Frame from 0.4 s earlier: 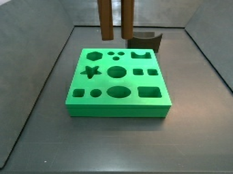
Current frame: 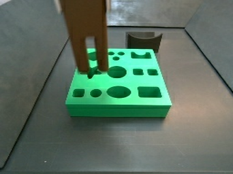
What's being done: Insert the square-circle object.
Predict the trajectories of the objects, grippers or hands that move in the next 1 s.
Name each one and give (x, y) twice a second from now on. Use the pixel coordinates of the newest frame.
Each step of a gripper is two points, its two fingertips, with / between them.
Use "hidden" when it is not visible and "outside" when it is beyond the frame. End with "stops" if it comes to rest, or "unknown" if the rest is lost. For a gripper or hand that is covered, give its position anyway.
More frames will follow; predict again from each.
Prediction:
brown two-pronged peg: (87, 26) (79, 53) (80, 54)
robot gripper: (60, 13)/(108, 12) (56, 46)/(102, 46) (58, 48)/(101, 48)

